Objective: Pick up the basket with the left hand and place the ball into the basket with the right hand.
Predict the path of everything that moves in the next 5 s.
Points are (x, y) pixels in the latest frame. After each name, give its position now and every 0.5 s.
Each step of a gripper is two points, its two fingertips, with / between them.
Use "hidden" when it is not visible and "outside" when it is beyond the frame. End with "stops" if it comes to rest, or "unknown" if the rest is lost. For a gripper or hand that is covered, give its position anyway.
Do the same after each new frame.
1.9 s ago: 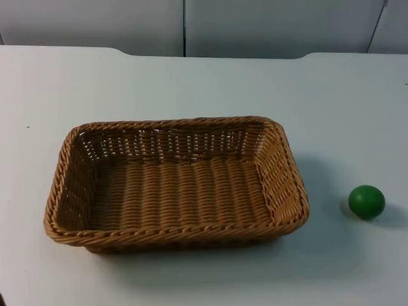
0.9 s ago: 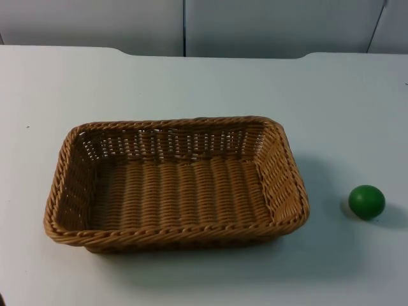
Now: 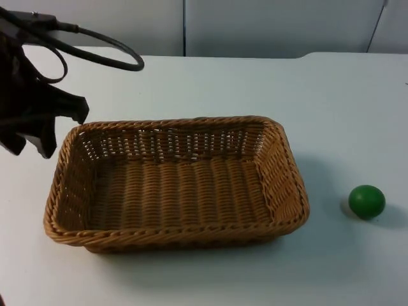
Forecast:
brown wicker basket: (177, 183) (177, 183) (177, 181) (173, 163) (153, 115) (150, 105) (150, 104) stops
robot's left gripper: (27, 148)/(54, 152) (27, 163)/(75, 165) (53, 199)/(88, 198) (72, 158)/(81, 157) (49, 110)/(58, 107) (49, 112)/(58, 108) (49, 111)/(58, 107) stops
robot's right gripper: outside outside outside outside outside outside outside outside outside outside (376, 174)/outside

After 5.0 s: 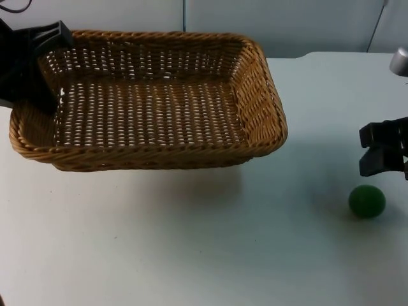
brown wicker basket: (149, 101) (149, 101) (148, 101) (149, 94) (177, 92) (196, 93) (198, 96) (197, 97) (180, 123) (164, 158) (166, 166)
green ball: (367, 202) (367, 202) (371, 200) (353, 1) (257, 31) (197, 56) (191, 75) (167, 110) (105, 145) (91, 175) (92, 182)
robot's left gripper: (49, 108)/(57, 105) (49, 108)/(57, 105) (48, 107)/(57, 104) (49, 102)/(58, 99) (78, 102)/(86, 98) (85, 112)/(93, 108) (86, 113)/(93, 109) (86, 113)/(93, 109) (76, 121)/(84, 118) (75, 161)/(82, 159) (63, 168)/(96, 159)
robot's right gripper: (376, 174)/outside (362, 200)/(398, 203) (361, 210)/(390, 212) (336, 10)/(363, 7) (208, 23)/(235, 15) (181, 77)/(205, 69) (177, 80)/(201, 72) (167, 20)/(197, 14) outside outside outside

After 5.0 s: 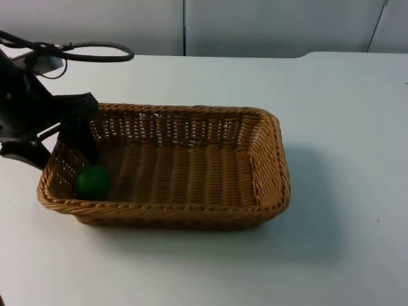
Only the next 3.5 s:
green ball: (92, 182) (96, 173) (101, 162) (103, 157) stops
robot's left gripper: (63, 168)/(96, 159) (53, 98)/(77, 95) outside outside outside outside stops

